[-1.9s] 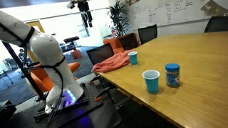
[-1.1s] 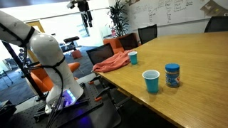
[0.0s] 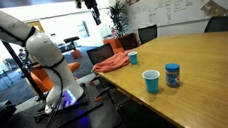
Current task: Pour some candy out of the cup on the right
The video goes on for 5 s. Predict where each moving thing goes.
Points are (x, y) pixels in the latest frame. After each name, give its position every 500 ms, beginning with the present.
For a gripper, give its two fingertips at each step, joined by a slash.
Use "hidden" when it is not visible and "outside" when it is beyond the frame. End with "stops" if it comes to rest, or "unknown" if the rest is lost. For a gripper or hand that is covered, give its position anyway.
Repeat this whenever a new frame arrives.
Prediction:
gripper: (101, 24)/(99, 25) (105, 25)/(104, 26) (113, 31)/(113, 30) (122, 43)/(123, 39) (125, 50)/(126, 45) (127, 55)/(129, 49) (138, 69)/(138, 61) (153, 79)/(151, 70) (158, 80)/(155, 71) (155, 81)/(151, 74) (151, 83)/(149, 79)

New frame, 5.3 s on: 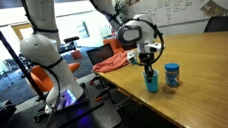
teal plastic cup: (151, 81) (150, 74) (154, 60) (157, 55) (159, 57) (160, 60) (160, 61) (160, 60) (163, 59) (165, 60) (167, 57)
gripper: (150, 83)/(149, 80) (150, 76)/(150, 76) (154, 56)/(153, 56) (159, 48)/(159, 48) (158, 56)/(157, 56) (160, 57)/(160, 57) (158, 58)/(158, 58) (159, 55)/(159, 55) (160, 55)/(160, 56) (162, 56)/(162, 56) (163, 53)/(163, 53)

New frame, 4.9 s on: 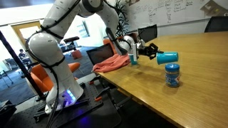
teal plastic cup: (167, 58) (168, 55) (168, 54) (168, 53) (168, 53) (163, 57) (159, 52) (158, 45) (161, 43) (160, 45) (159, 46)
gripper: (163, 53)/(163, 54) (163, 51)/(163, 52) (163, 51)/(163, 51) (164, 49)/(164, 49) (163, 49)/(163, 49) (160, 56)/(160, 56) (156, 48)/(155, 49) (156, 40)/(156, 41) (160, 42)/(159, 42) (159, 44)/(159, 44) (158, 45)/(158, 45)

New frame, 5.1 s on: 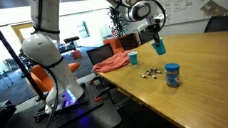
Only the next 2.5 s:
teal plastic cup: (159, 47) (158, 49) (162, 49) (165, 55) (168, 61) (168, 62)
gripper: (158, 47)/(158, 46) (158, 49)/(157, 49) (161, 50)/(161, 49) (166, 57)/(166, 56) (167, 62)/(167, 61) (167, 60)/(167, 56)

